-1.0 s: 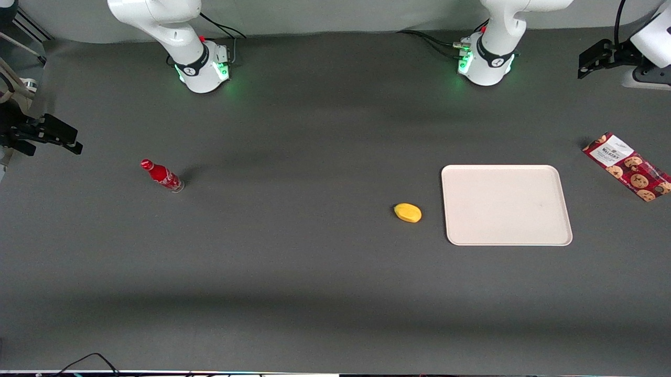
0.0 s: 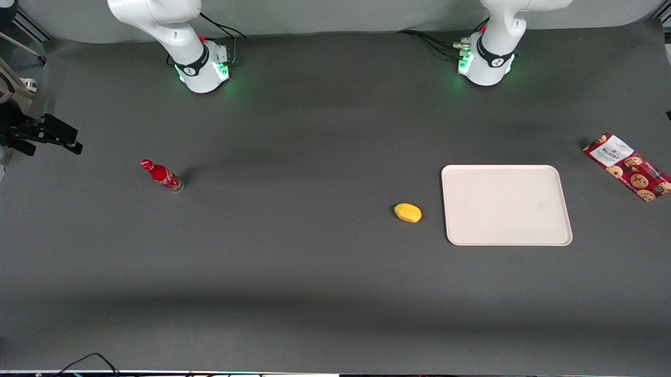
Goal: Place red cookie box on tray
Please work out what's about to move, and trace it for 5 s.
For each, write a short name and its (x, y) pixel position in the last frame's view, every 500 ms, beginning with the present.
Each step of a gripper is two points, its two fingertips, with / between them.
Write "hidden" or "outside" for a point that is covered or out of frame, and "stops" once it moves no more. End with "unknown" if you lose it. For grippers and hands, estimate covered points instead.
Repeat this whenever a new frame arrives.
red cookie box: (630, 168) (630, 168) (631, 168) (631, 168) (647, 170) (666, 169) (636, 176) (581, 194) (569, 195) (563, 195) (563, 195)
gripper: (669, 114)/outside (641, 157)/outside (624, 166)/(650, 155) (621, 166)/(629, 163) (636, 169)/(639, 168) outside (623, 173)/(627, 173) (573, 191)/(576, 191) (562, 191)/(572, 192) (600, 169)/(636, 170) (629, 104)/outside

